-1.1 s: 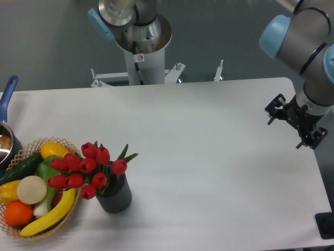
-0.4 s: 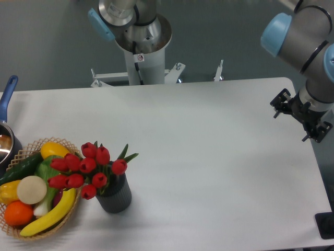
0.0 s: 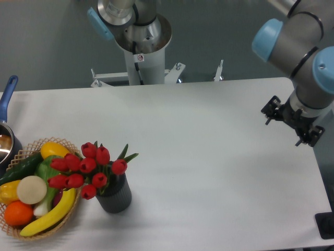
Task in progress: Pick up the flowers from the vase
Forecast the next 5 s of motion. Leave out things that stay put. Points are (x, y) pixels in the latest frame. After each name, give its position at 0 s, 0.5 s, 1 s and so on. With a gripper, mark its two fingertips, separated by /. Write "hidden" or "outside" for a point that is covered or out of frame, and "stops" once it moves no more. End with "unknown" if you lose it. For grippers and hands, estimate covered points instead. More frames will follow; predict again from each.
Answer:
red tulip bouquet: (91, 171) (91, 171) (91, 171) (91, 171) (91, 171) (91, 171) (91, 171) (89, 172) (89, 172) (92, 167) (97, 161)
gripper: (297, 141)/(269, 122) (272, 144)/(243, 125) (231, 154)/(203, 133) (196, 159)/(167, 136) (155, 167)/(131, 143) (127, 167)/(106, 141) (116, 180)/(96, 153) (99, 174)/(98, 172) (99, 172)/(99, 172) (99, 166)/(99, 166) (105, 163)/(105, 163)

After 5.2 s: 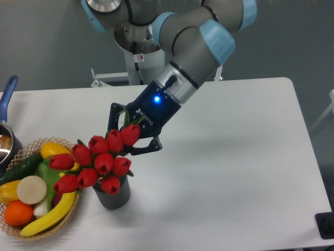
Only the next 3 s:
red tulip bouquet: (98, 159) (114, 151) (149, 146) (201, 155) (232, 160) (232, 160) (229, 157)
gripper: (106, 159)/(106, 159) (120, 151)/(120, 151) (147, 149)/(147, 149) (206, 152)/(206, 152) (235, 157)/(235, 157) (235, 151)/(235, 151) (232, 143)/(232, 143)

